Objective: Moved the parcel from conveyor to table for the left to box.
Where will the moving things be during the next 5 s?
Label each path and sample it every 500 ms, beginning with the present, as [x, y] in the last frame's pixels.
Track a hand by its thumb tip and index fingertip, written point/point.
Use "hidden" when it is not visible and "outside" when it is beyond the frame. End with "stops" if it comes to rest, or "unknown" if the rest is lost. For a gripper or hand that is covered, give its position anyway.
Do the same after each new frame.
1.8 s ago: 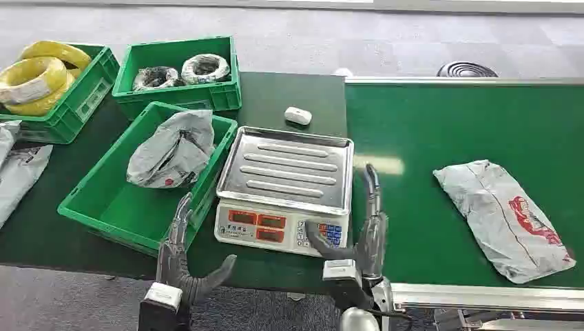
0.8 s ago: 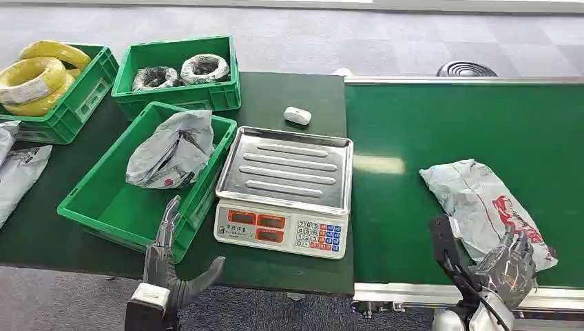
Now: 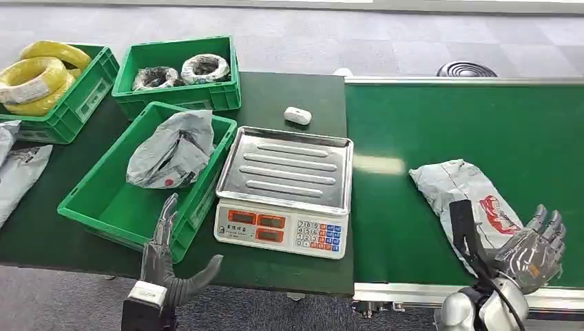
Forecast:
grey mailer bag with red print: [476, 219] [469, 219] [459, 219] [443, 220] [430, 221] [420, 222] [414, 221] [407, 221] [399, 221] [391, 221] [388, 222]
left robot hand: [220, 256]/[175, 194] [226, 254]/[185, 191] [228, 253]/[189, 189] [227, 250]/[187, 187] [228, 248]/[190, 183] [229, 246]/[191, 181] [227, 248]/[189, 184] [224, 251]/[184, 189] [223, 252]/[181, 191] [225, 250]/[184, 188] [231, 246]/[193, 181]
right robot hand: [471, 230]/[542, 207] [460, 216]/[518, 196] [423, 221]/[465, 195] [400, 228]/[438, 195] [422, 221]/[467, 192] [435, 217]/[482, 192] [423, 220]/[466, 195] [417, 216]/[454, 193] [403, 210]/[434, 183] [379, 205]/[418, 171] [360, 228]/[392, 196]

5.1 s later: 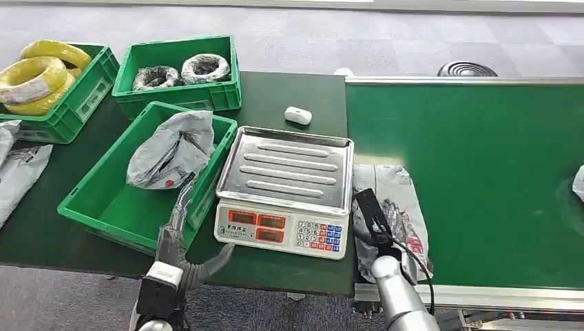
grey mailer bag with red print: [388, 222] [386, 223] [381, 226] [366, 178] [352, 131] [329, 108] [316, 148] [308, 172] stops
wide grey mailer bag with red print: [579, 185] [576, 187] [574, 189] [571, 191] [568, 193] [566, 197] [563, 199] [561, 202] [558, 205] [556, 209] [552, 214]
left robot hand: [232, 245]/[194, 179] [234, 244]/[196, 177] [233, 245]/[195, 178] [233, 245]/[195, 178] [233, 244]/[195, 178] [235, 240]/[193, 175] [232, 244]/[191, 180] [229, 236]/[186, 172] [224, 211]/[177, 142] [238, 189]/[190, 117] [294, 183]/[297, 117]
right robot hand: [356, 232]/[387, 201] [360, 226]/[381, 206] [364, 219]/[383, 202] [352, 184]/[369, 165] [339, 148]/[354, 128] [319, 128]/[334, 108] [317, 162]/[334, 140] [322, 182]/[355, 153] [341, 181]/[406, 136] [414, 181]/[549, 156] [438, 180]/[579, 164]

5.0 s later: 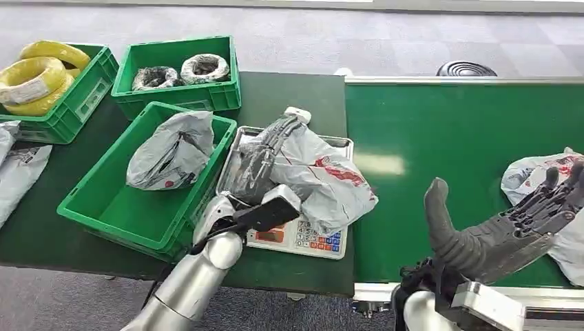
grey mailer bag with red print: [310, 174] [310, 172] [308, 169] [304, 166] [296, 161] [284, 151] [282, 163] [283, 181] [284, 185] [284, 185] [292, 185]
wide grey mailer bag with red print: [552, 214] [550, 216] [547, 217] [543, 218] [539, 218] [535, 218] [531, 218] [526, 218] [520, 218] [513, 217] [507, 217]
crumpled grey mailer bag: [172, 152] [172, 152] [172, 152] [172, 152] [172, 152] [172, 152] [172, 152] [172, 152] [175, 153] [192, 176] [195, 181]
left robot hand: [294, 183]/[297, 117] [319, 222]/[333, 175] [332, 239]/[348, 215] [325, 228]/[335, 221] [311, 202]/[314, 193] [291, 160]/[283, 147] [242, 120]/[231, 107] [186, 79]/[174, 70] [172, 96]/[142, 76] [236, 170]/[217, 130] [278, 209]/[264, 167]
right robot hand: [438, 180]/[579, 164] [448, 182]/[577, 171] [450, 182]/[572, 173] [439, 181]/[572, 167] [429, 180]/[571, 161] [419, 179]/[556, 156] [420, 179]/[555, 157] [424, 179]/[558, 159] [429, 182]/[563, 165] stops

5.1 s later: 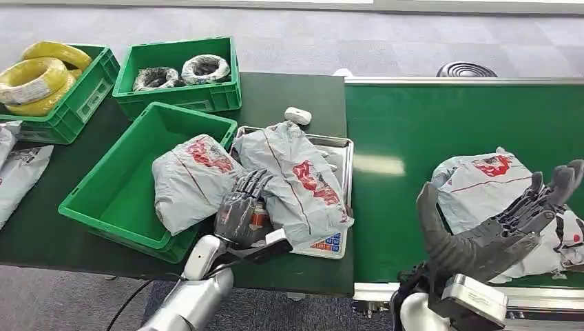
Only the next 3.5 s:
grey mailer bag with red print: [294, 185] [296, 185] [290, 187] [282, 187] [234, 135] [185, 82] [139, 102] [117, 114]
wide grey mailer bag with red print: [506, 217] [499, 217] [493, 216] [487, 216] [480, 215] [474, 215] [467, 214] [460, 213]
crumpled grey mailer bag: [195, 181] [200, 181] [195, 182] [191, 184] [176, 180] [162, 176] [162, 183] [160, 187]
left robot hand: [284, 215]/[271, 173] [287, 219]/[282, 186] [274, 210]/[269, 196] [267, 207]/[262, 195] [213, 147]/[202, 136] [159, 88]/[142, 77] [114, 104]/[96, 99] [100, 133]/[80, 123]
right robot hand: [429, 184]/[563, 167] [426, 184]/[559, 165] [419, 182]/[547, 163] [417, 183]/[545, 163] [419, 184]/[546, 165] stops

